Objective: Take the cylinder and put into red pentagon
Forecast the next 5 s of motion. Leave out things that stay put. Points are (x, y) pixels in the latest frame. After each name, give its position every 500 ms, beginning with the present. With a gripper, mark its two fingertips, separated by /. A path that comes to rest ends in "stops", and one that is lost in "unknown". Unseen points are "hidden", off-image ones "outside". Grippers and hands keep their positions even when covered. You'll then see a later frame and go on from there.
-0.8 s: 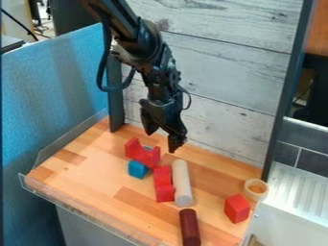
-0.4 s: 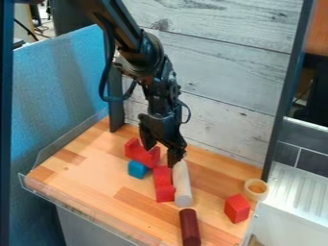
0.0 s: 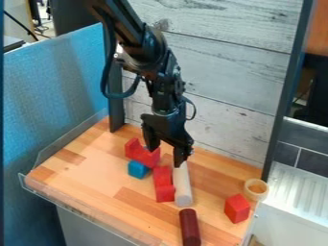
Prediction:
light wooden cylinder: (182, 183) (182, 183) (182, 183) (182, 183) (182, 183) (182, 183) (181, 178) (172, 168) (158, 155) (142, 136) (137, 135)
black robot gripper: (152, 151)/(177, 167) (155, 155)/(184, 167) (157, 167)/(190, 176) (162, 179)/(196, 187) (166, 183)/(199, 190) (169, 184)/(194, 190) (170, 180)/(190, 185) (161, 168)/(181, 176) (147, 154)/(165, 163) (130, 136)/(149, 143) (125, 136)/(144, 142)

